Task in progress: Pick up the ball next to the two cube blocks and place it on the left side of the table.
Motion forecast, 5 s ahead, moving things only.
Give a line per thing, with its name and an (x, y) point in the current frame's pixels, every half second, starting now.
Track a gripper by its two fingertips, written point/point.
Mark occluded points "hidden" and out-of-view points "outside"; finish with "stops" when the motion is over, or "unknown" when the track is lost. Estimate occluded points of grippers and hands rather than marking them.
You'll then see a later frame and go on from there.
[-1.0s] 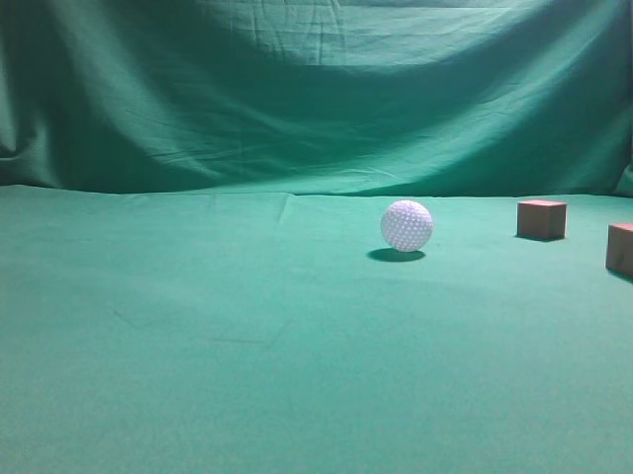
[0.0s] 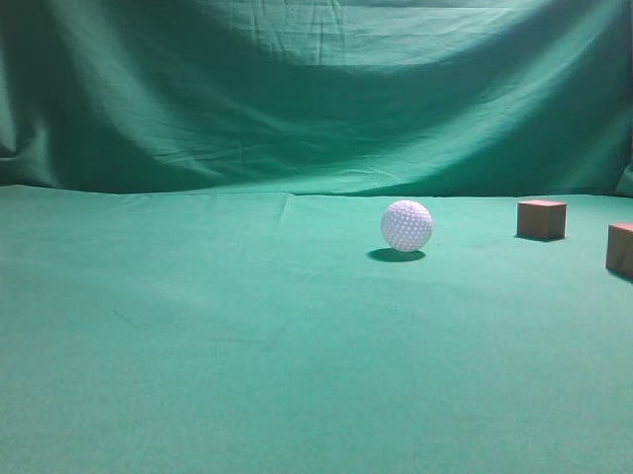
white dimpled ball: (407, 226) (407, 226) (407, 226) (407, 226) (394, 212) (378, 195) (288, 167) (86, 123) (35, 203) (43, 211) (49, 211)
robot's right gripper: outside outside outside (527, 36)/(527, 36) (395, 171)/(444, 180) (384, 241)/(414, 243) (269, 115)/(295, 121) (44, 125)/(80, 123) outside/(36, 203) (10, 193)/(73, 188) outside

